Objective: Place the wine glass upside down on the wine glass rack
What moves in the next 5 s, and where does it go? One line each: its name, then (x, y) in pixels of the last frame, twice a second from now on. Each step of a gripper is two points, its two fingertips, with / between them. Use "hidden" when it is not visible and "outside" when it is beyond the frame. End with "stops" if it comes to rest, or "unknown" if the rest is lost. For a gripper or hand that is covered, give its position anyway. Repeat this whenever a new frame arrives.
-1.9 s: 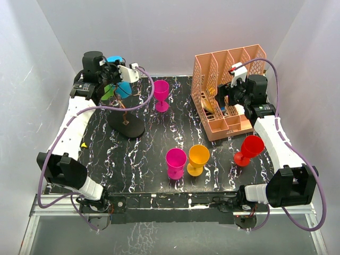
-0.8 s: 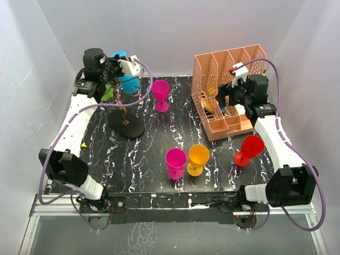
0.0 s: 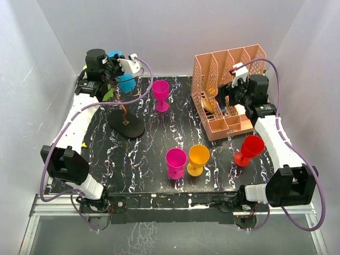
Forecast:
robot's left gripper: (115, 59)/(116, 60) (115, 62)/(115, 63) (113, 61)/(115, 64) (111, 60)/(113, 65) (109, 61)/(112, 66) (106, 63)/(108, 68) (96, 51)/(101, 58) (80, 43)/(101, 54) (75, 54)/(103, 63) (79, 59)/(105, 69) (80, 61)/(106, 71)
robot's right gripper: (216, 97)/(231, 90) (216, 97)/(231, 90) (216, 97)/(231, 91) (215, 98)/(230, 92) (215, 98)/(230, 92) (215, 99)/(230, 92) (213, 100)/(228, 92) (191, 90)/(205, 79) (170, 85)/(181, 78) (165, 85)/(173, 81) (169, 88)/(173, 86)

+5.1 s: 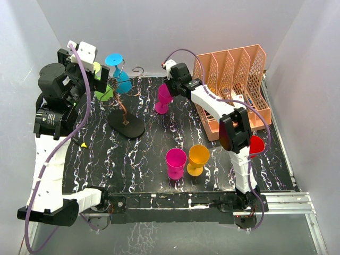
pink wine glass: (164, 97) (171, 86) (182, 72) (189, 66) (187, 69) (186, 71) (185, 72) (179, 70) (158, 53) (152, 50) (147, 48)
robot's left gripper: (80, 61)/(106, 71) (83, 63)/(108, 74) (107, 67)/(126, 75) (142, 64)/(156, 69) (157, 68)/(166, 70) (163, 72)/(166, 73) (165, 73)/(165, 73) (156, 68)/(157, 68) (131, 48)/(132, 48) (117, 37)/(118, 38) (126, 35)/(127, 36)
robot's right gripper: (170, 92)/(174, 90) (174, 85)/(176, 84) (190, 63)/(192, 62) (203, 56)/(205, 55) (197, 60)/(198, 59) (195, 62)/(196, 60) (195, 62)/(196, 61) (193, 68)/(204, 58) (204, 68)/(222, 55) (212, 81)/(230, 72) (211, 102)/(229, 93)

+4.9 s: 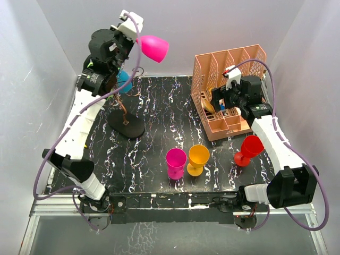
pink wine glass: (147, 47) (145, 55) (143, 64) (142, 73) (140, 77) (139, 81) (139, 84) (140, 88) (142, 87) (143, 86) (143, 85)
robot's left gripper: (124, 35)/(125, 35) (128, 38)/(129, 39) (133, 53)/(133, 53) (130, 56)/(131, 57) (131, 62)/(131, 63) (129, 65)/(129, 66) (129, 69)/(129, 69) (132, 71)/(132, 71) (134, 69)/(135, 69) (139, 68)/(139, 69) (139, 63)/(140, 64)
robot's right gripper: (211, 101)/(229, 93) (213, 101)/(230, 93) (214, 101)/(231, 93) (215, 102)/(231, 95) (217, 102)/(233, 95) (217, 102)/(234, 95) (219, 102)/(236, 95) stops

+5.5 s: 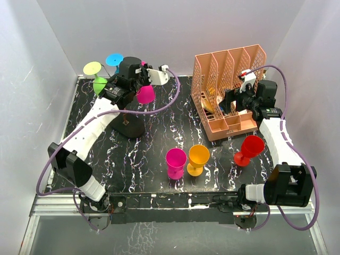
pink wine glass: (143, 84) (143, 86) (141, 86) (136, 85) (137, 85) stops
orange wine glass: (198, 159) (198, 159) (198, 159) (198, 159) (198, 159) (198, 159) (198, 159) (198, 159) (198, 159) (197, 141) (185, 95)
robot's left gripper: (137, 69)/(137, 69) (135, 69)/(136, 70) (132, 68)/(133, 71) (127, 67)/(129, 73) (123, 69)/(126, 79) (102, 60)/(118, 77) (84, 55)/(109, 69) (88, 64)/(111, 77) (93, 68)/(115, 81) (97, 69)/(120, 79) (104, 66)/(124, 74)
robot's right gripper: (220, 103)/(236, 97) (220, 103)/(236, 97) (220, 103)/(236, 97) (221, 103)/(237, 97) (221, 103)/(237, 97) (220, 104)/(235, 96) (201, 130)/(209, 113) (200, 153)/(203, 136) (199, 150)/(200, 142) (201, 135)/(201, 134) (191, 84)/(192, 83)

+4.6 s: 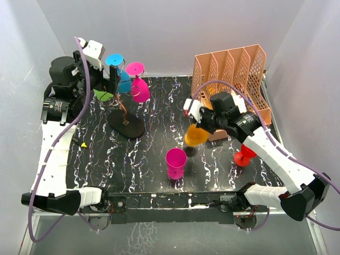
orange wine glass: (196, 135) (182, 84) (175, 58) (168, 67) (170, 69) (171, 69) (158, 68) (130, 67) (103, 69) (77, 77) (79, 101)
robot's left gripper: (99, 68)/(121, 77) (107, 67)/(126, 74) (135, 73)/(148, 75) (144, 73)/(153, 74) (149, 75)/(152, 75) (151, 75)/(151, 75) (137, 72)/(138, 72) (103, 64)/(104, 65) (74, 63)/(76, 63) (32, 77)/(33, 77) (49, 95)/(50, 96)
robot's right gripper: (198, 125)/(199, 123) (189, 73)/(190, 71) (187, 50)/(189, 49) (182, 58)/(183, 57) (184, 59)/(186, 58) (186, 59)/(187, 58) (188, 66)/(203, 53) (198, 69)/(216, 57) (198, 90)/(215, 77) (204, 99)/(221, 87) (205, 99)/(221, 88)

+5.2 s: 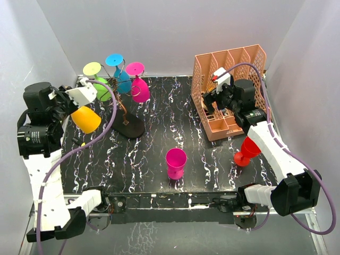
orange wine glass: (80, 112) (92, 111) (100, 106) (102, 100) (101, 98) (100, 99) (98, 100) (96, 102) (97, 104) stops
robot's left gripper: (59, 97)/(60, 98) (78, 94)/(79, 95) (87, 88)/(87, 89) (88, 81)/(88, 81) (85, 79)/(85, 79) (83, 80)/(84, 81) (82, 83)/(83, 84) (80, 85)/(81, 86) (82, 89)/(82, 90) (83, 89)/(83, 90) (85, 89)/(85, 90)

